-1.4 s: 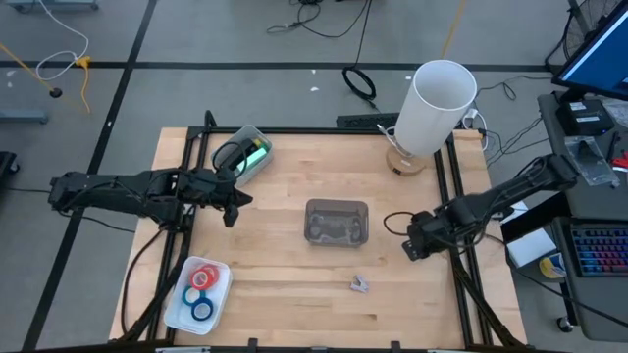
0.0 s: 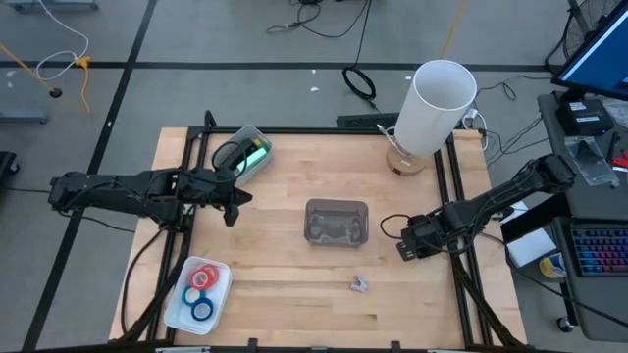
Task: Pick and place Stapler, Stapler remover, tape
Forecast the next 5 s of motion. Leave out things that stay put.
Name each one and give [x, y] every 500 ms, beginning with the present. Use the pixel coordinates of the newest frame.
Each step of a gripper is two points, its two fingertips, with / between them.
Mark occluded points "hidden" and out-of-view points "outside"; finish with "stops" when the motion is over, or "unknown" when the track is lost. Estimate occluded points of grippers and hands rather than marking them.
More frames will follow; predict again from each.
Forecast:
light blue staple remover: hidden hidden hidden hidden [394, 256] [380, 242] [361, 225] [345, 210] [339, 211] [333, 213] hidden
robot's right gripper: [418, 257]/[418, 257] [418, 256]/[418, 256] [415, 256]/[415, 256] [412, 254]/[412, 254] [401, 258]/[401, 258] [381, 256]/[381, 256] [358, 230]/[358, 230] [351, 215]/[351, 215] [346, 216]/[346, 216] [340, 220]/[340, 220] [344, 217]/[344, 217]

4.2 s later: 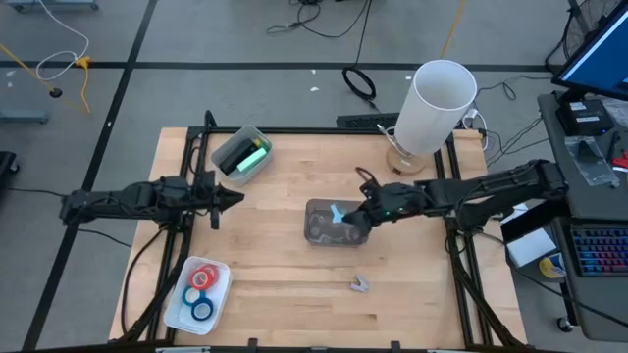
light blue staple remover: [337, 214] [331, 213] hidden hidden hidden hidden hidden hidden hidden hidden [348, 227]
robot's right gripper: [343, 218]/[343, 218] [336, 217]/[336, 217] [346, 222]/[346, 222] [346, 224]/[346, 224] [341, 226]/[341, 226] [337, 228]/[337, 228] [348, 229]/[348, 229] [350, 228]/[350, 228] [350, 228]/[351, 228] [343, 227]/[345, 225] [357, 268]/[357, 266]

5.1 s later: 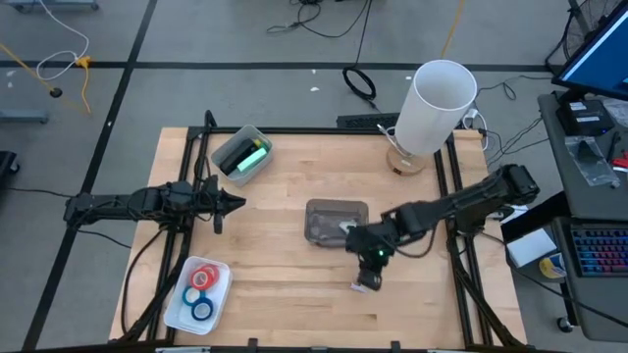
lavender staple remover: [359, 284] [359, 284] [359, 284] [359, 284] [359, 284] [359, 284] [353, 278] [342, 266] [327, 239] [319, 221] [322, 225]
robot's right gripper: [361, 277]/[362, 276] [363, 287]/[366, 283] [359, 286]/[364, 279] [358, 281]/[363, 275] [358, 282]/[364, 276] [358, 278]/[362, 274] [361, 278]/[361, 277] [357, 280]/[357, 280] [330, 231]/[330, 231] [324, 214]/[324, 214] [327, 217]/[327, 217]

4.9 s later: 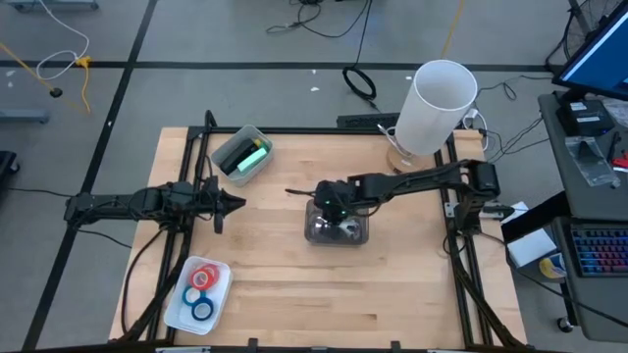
robot's right gripper: [325, 217]/[325, 217] [331, 213]/[331, 213] [330, 222]/[330, 222] [328, 223]/[330, 219] [327, 217]/[328, 213] [349, 215]/[350, 212] [363, 215]/[364, 212] [377, 215]/[377, 212] [379, 218]/[379, 216] [382, 220]/[382, 218] [391, 221]/[391, 218]

